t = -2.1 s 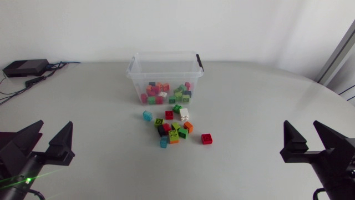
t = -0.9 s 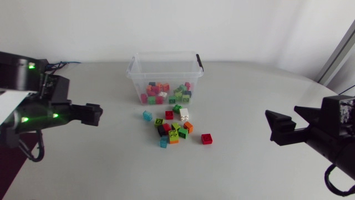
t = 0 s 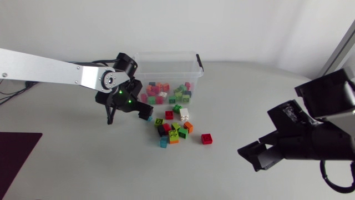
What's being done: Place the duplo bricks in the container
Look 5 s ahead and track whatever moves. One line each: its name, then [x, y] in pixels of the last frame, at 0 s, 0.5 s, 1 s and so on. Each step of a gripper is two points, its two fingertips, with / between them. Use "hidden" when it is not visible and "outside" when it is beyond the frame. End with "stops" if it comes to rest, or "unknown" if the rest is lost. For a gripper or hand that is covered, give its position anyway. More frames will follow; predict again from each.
robot's left gripper: [130, 112]/[149, 120] [138, 115]/[154, 122] [148, 115]/[156, 119] [146, 115]/[156, 120] [146, 119]/[154, 124] [148, 117]/[153, 120] [141, 103]/[147, 106] [136, 86]/[143, 89] [138, 72]/[145, 74] [145, 67]/[153, 69] [148, 57]/[159, 60]
robot's right gripper: [236, 156]/[259, 144] [226, 178]/[246, 160] [230, 191]/[247, 170] [230, 192]/[246, 170] [231, 193]/[246, 171] outside/[247, 191] outside outside outside [222, 195]/[228, 186] [225, 176]/[231, 168]

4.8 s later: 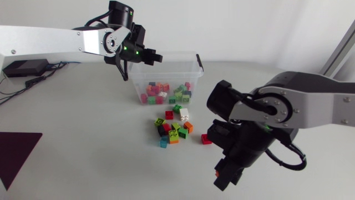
orange brick: [221, 174] [219, 151] [204, 101] [191, 85] hidden hidden hidden [187, 93] stops
robot's left gripper: [147, 59]/[155, 61] [143, 57]/[161, 61] [130, 68]/[151, 77] [127, 102]/[145, 115] [123, 114]/[141, 129] [124, 121]/[142, 137] [123, 121]/[141, 137] [124, 122]/[141, 138] [130, 125]/[145, 141] [140, 125]/[154, 142] [151, 126]/[162, 146]
robot's right gripper: [223, 182]/[229, 174] [219, 160]/[225, 152] [201, 106]/[208, 102] [188, 86]/[195, 83] [181, 67]/[188, 65] [174, 65]/[181, 63] [167, 61]/[180, 56] [182, 83]/[202, 74] [198, 130]/[219, 120] [202, 142]/[220, 135] [202, 144]/[215, 140]

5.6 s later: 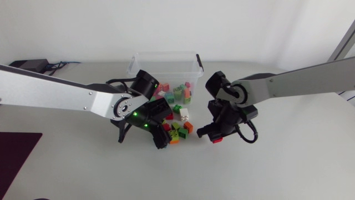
red brick: [216, 138] [221, 135] [226, 133] [228, 123] [217, 102] [194, 73] hidden hidden hidden [157, 89] [157, 89]
lime and orange brick stack: [174, 137] [174, 137] [175, 138] [176, 135] [170, 117] [158, 89] [153, 75] [149, 62] [146, 52] [148, 61] [153, 88]
robot's left gripper: [162, 124]/[171, 143] [171, 128]/[179, 147] [170, 137]/[175, 152] [172, 140]/[175, 147] [169, 118]/[172, 125] [155, 94]/[159, 100] [152, 76]/[158, 80] [146, 69]/[153, 73] [140, 51]/[147, 54] [145, 54]/[151, 57] [140, 54]/[155, 59]
robot's right gripper: [212, 142]/[219, 140] [216, 140]/[223, 137] [221, 137]/[228, 134] [224, 132]/[232, 129] [211, 100]/[219, 98] [188, 77]/[195, 76] [180, 65]/[188, 64] [176, 60]/[184, 59] [169, 63]/[188, 59] [173, 76]/[196, 69] [179, 120]/[200, 109]

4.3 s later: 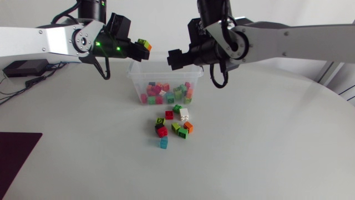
lime and orange brick stack: [144, 46] [154, 84] [151, 92] stops
orange brick: [188, 127] [188, 127] hidden hidden [189, 128] [192, 126] [199, 115] [208, 101] [200, 82] [192, 63] [186, 61]
translucent blue brick: [164, 143] [164, 143] [164, 143] [164, 143] [164, 143] [164, 143] hidden hidden hidden [170, 139] [170, 139]
robot's left gripper: [143, 53]/[149, 55] [143, 54]/[155, 58] [133, 61]/[150, 70] [140, 105]/[153, 120] [144, 121]/[156, 136] [151, 134]/[163, 149] [154, 136]/[166, 149] [160, 142]/[169, 150] [162, 145]/[166, 149] [156, 135]/[160, 139] [151, 118]/[155, 121]
robot's right gripper: [172, 64]/[195, 59] [175, 104]/[197, 95] [185, 131]/[203, 120] [187, 128]/[202, 119] [186, 131]/[197, 123] [187, 132]/[193, 129] [203, 117]/[208, 114] [207, 107]/[213, 105] [202, 83]/[207, 82] [190, 69]/[195, 68] [185, 64]/[190, 63]

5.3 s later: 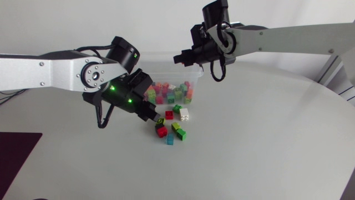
orange brick: [183, 59] [184, 87] [185, 88] [185, 88] [185, 88] [185, 88] [185, 88] [185, 88] hidden hidden hidden
translucent blue brick: [170, 139] [170, 139] [170, 139] hidden [171, 140] [171, 140] hidden [151, 98] [152, 86] [154, 65] [161, 70]
robot's left gripper: [149, 114]/[155, 118] [158, 127]/[167, 142] [167, 139]/[169, 156] [168, 137]/[170, 153] [169, 134]/[175, 145] [172, 138]/[177, 144] [164, 143]/[167, 147] [154, 105]/[158, 109] [150, 69]/[154, 72] [152, 60]/[157, 61] [150, 51]/[155, 52]
robot's right gripper: [182, 63]/[187, 62] [181, 63]/[199, 60] [209, 70]/[229, 67] [215, 85]/[235, 80] [219, 85]/[239, 79] [221, 89]/[241, 83] [211, 103]/[231, 94] [186, 138]/[203, 126] [178, 142]/[192, 130] [179, 139]/[187, 132] [183, 140]/[187, 136]

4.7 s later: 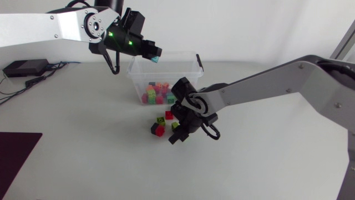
translucent blue brick: [155, 57] [164, 78] [171, 86] [176, 86] stops
green brick: hidden hidden hidden hidden hidden [193, 70] [191, 63] hidden hidden [181, 93] [181, 93]
black and red brick stack: [158, 130] [158, 130] [158, 130] [158, 130] [158, 130] [158, 130] [156, 128] [151, 117] [146, 105] [143, 80] [148, 59]
robot's left gripper: [154, 55]/[159, 56] [149, 50]/[157, 52] [137, 56]/[153, 63] [143, 106]/[156, 118] [148, 126]/[161, 136] [151, 130]/[164, 138] [154, 131]/[162, 136] [146, 116]/[155, 121] [142, 104]/[152, 109] [138, 81]/[148, 85] [143, 53]/[154, 55]
robot's right gripper: [180, 139]/[185, 134] [185, 138]/[189, 135] [192, 116]/[196, 113] [192, 90]/[197, 87] [191, 80]/[196, 78] [189, 68]/[195, 66] [186, 63]/[192, 61] [179, 60]/[184, 59] [177, 63]/[182, 62] [175, 63]/[192, 59] [185, 72]/[206, 67]

